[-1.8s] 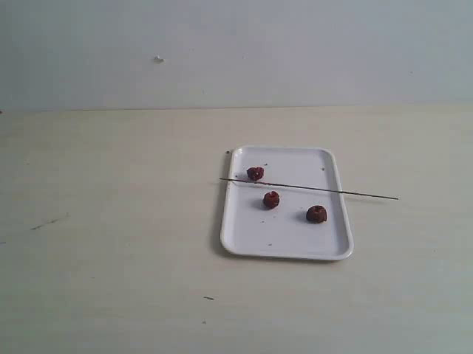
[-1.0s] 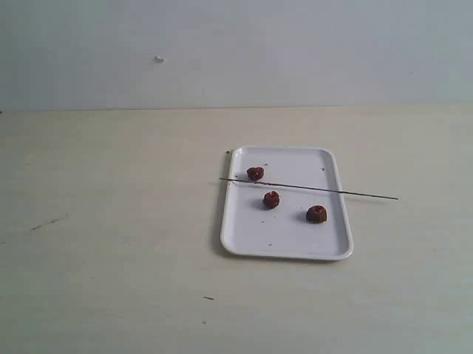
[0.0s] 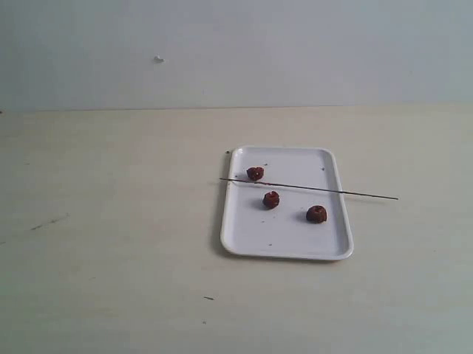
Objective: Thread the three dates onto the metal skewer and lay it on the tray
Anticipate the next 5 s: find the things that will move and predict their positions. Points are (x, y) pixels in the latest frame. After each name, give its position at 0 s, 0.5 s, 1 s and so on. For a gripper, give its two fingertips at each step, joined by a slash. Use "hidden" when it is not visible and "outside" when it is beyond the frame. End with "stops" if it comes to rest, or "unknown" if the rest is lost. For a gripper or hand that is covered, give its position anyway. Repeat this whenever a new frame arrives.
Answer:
thin metal skewer: (309, 189) (309, 189) (309, 189) (309, 189) (309, 189) (309, 189) (309, 189) (313, 185) (302, 149) (337, 108) (365, 95)
robot's right gripper: outside outside outside (364, 154)/(365, 153) (336, 179)/(339, 164) (325, 189)/(329, 174) (323, 200)/(326, 186) (326, 197)/(327, 195) (296, 118)/(297, 118) (342, 125)/(343, 124) (367, 111)/(368, 111)

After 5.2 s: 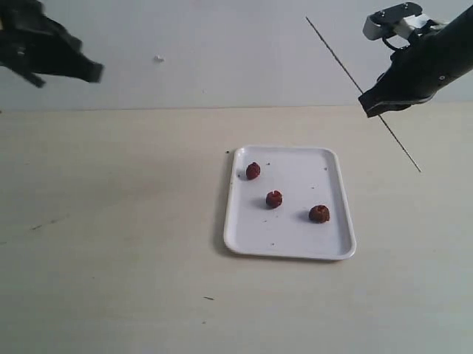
thin metal skewer: (364, 94) (364, 94) (364, 92) (364, 91) (364, 91) (364, 91) (363, 89) (366, 104) (355, 140) (330, 157) (325, 148)
dark red date: (253, 171) (253, 171) (253, 171) (253, 171) (253, 171) (253, 171) (253, 173) (256, 153) (248, 108) (235, 82) (235, 82)
robot's left gripper: (84, 52)/(86, 53) (209, 140)/(201, 174) (246, 139)/(239, 172) (261, 148)/(254, 178) (259, 159)/(252, 187) (258, 163)/(252, 186) (256, 169)/(253, 181) (262, 162)/(263, 171) (245, 101)/(248, 105) (236, 83)/(240, 85) (235, 82)/(241, 85)
robot's right gripper: (367, 111)/(368, 111) (367, 111)/(368, 110) (367, 109)/(368, 109) (367, 109)/(368, 108) (367, 109)/(368, 108) (367, 108)/(368, 107) (366, 107)/(367, 107) (368, 109)/(369, 108) (372, 174)/(372, 173) (340, 170)/(340, 169) (335, 158)/(336, 157)

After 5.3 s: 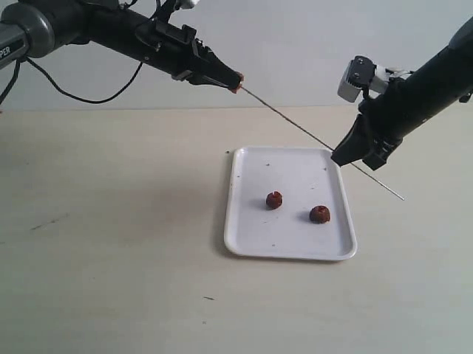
thin metal skewer: (322, 143) (322, 141) (322, 138) (311, 126) (304, 118) (306, 99) (315, 89) (328, 92) (333, 93) (334, 96) (323, 118)
dark red date: (236, 82) (236, 81) (239, 79) (250, 78) (265, 78) (283, 67) (299, 62) (311, 64) (316, 66) (316, 69) (299, 96)
robot's left gripper: (235, 82)/(241, 85) (235, 82)/(242, 85) (237, 81)/(244, 83) (242, 78)/(249, 79) (269, 82)/(277, 85) (267, 87)/(285, 92) (253, 149)/(279, 171) (256, 184)/(291, 204) (268, 199)/(292, 211) (270, 203)/(282, 209) (234, 83)/(243, 77)
robot's right gripper: (334, 161)/(334, 160) (335, 161)/(335, 160) (334, 156)/(334, 155) (318, 145)/(319, 144) (306, 132)/(306, 131) (308, 112)/(309, 111) (333, 113)/(334, 112) (335, 112)/(336, 112) (336, 112)/(336, 112) (337, 113)/(338, 113) (330, 140)/(331, 140)

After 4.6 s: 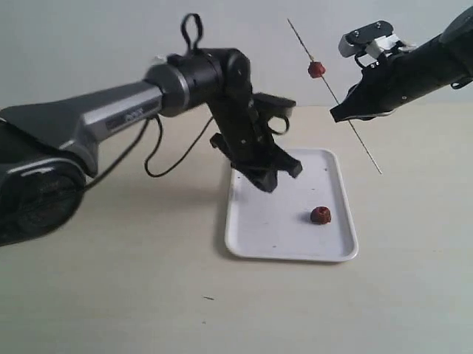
thin metal skewer: (335, 97) (320, 124) (312, 134) (310, 132) (311, 131) (313, 131) (314, 133) (312, 134) (309, 132) (306, 127) (303, 122)
dark red date: (316, 69) (294, 103) (284, 115) (283, 112) (284, 112) (287, 113) (287, 115) (285, 117) (282, 113) (279, 107) (275, 101)
robot's left gripper: (264, 185)/(275, 190) (224, 74)/(232, 67) (216, 69)/(224, 61) (224, 71)/(231, 64) (231, 73)/(239, 66) (230, 77)/(238, 70) (229, 78)/(237, 72) (229, 78)/(237, 72) (238, 80)/(246, 74) (260, 89)/(269, 84) (262, 92)/(271, 86)
robot's right gripper: (338, 115)/(339, 115) (330, 142)/(330, 141) (323, 153)/(323, 152) (321, 150)/(321, 149) (321, 150)/(321, 150) (327, 151)/(327, 151) (326, 153)/(327, 152) (325, 155)/(325, 155) (324, 154)/(324, 153) (315, 146)/(316, 145) (310, 139)/(310, 138)

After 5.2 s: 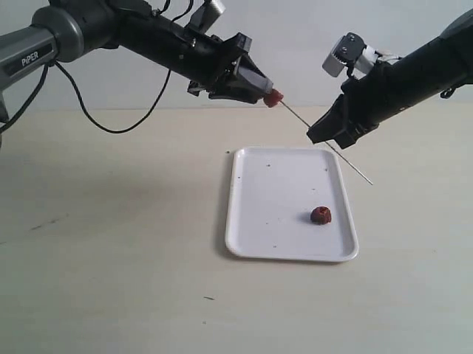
thin metal skewer: (302, 120) (322, 117) (348, 110) (377, 113) (376, 112) (374, 112) (370, 112) (366, 120) (356, 131) (339, 135) (330, 133)
dark red date: (273, 98) (295, 94) (323, 85) (354, 85) (353, 85) (351, 84) (347, 85) (340, 93) (326, 106) (308, 113) (299, 112)
dark red date: hidden (282, 86) (311, 76) (343, 77) (343, 76) (341, 76) (337, 76) (329, 85) (313, 99) (293, 106) (284, 105)
dark red date: (321, 215) (321, 215) (321, 215) (321, 215) (321, 215) hidden hidden hidden (262, 72) (249, 64) (231, 65)
robot's left gripper: (259, 100)/(275, 90) (253, 103)/(281, 88) (252, 140)/(281, 145) (306, 179)/(334, 205) (317, 196)/(342, 228) (315, 200)/(339, 232) (315, 206)/(332, 229) (301, 173)/(317, 183) (265, 72)/(272, 66) (230, 62)/(236, 56) (225, 67)/(232, 61)
robot's right gripper: (310, 137)/(310, 136) (330, 134)/(330, 133) (355, 124)/(356, 124) (380, 127)/(381, 126) (378, 126)/(379, 126) (377, 126)/(378, 126) (371, 126)/(372, 126) (370, 128)/(371, 128) (366, 150)/(366, 149) (344, 147)/(344, 147) (340, 153)/(340, 152)

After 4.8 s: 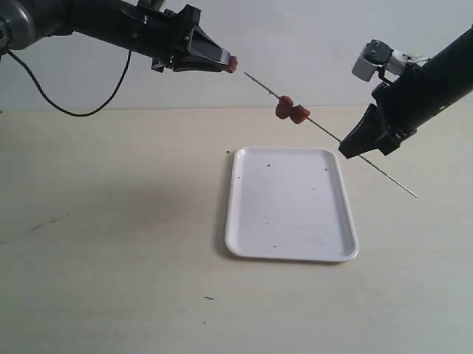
thin metal skewer: (330, 134) (329, 131) (330, 130) (333, 133) (332, 133) (330, 132) (328, 126) (331, 125) (306, 153) (281, 184) (279, 199)
dark red date: (299, 114) (298, 110) (299, 109) (302, 113) (301, 112) (299, 112) (300, 106) (307, 102) (293, 129) (279, 161) (280, 177)
dark red date: (285, 107) (284, 102) (285, 101) (287, 106) (286, 105) (284, 104) (286, 98) (293, 92) (286, 118) (278, 149) (280, 167)
dark red date: (230, 64) (234, 65) (238, 66) (242, 67) (247, 70) (254, 74) (276, 82) (285, 80) (282, 107) (278, 138) (281, 158)
robot's left gripper: (225, 67)/(232, 61) (225, 67)/(232, 61) (236, 70)/(243, 64) (236, 70)/(243, 64) (237, 70)/(244, 64) (249, 79)/(257, 74) (273, 86)/(281, 82) (269, 92)/(292, 79) (212, 57)/(214, 56) (187, 42)/(188, 42) (175, 34)/(176, 34)
robot's right gripper: (341, 153)/(341, 153) (338, 150)/(338, 150) (343, 151)/(343, 151) (343, 152)/(343, 152) (338, 149)/(339, 149) (338, 152)/(338, 151) (334, 145)/(334, 144) (329, 137)/(330, 137) (320, 166)/(321, 166) (273, 184)/(275, 184) (267, 201)/(290, 209)

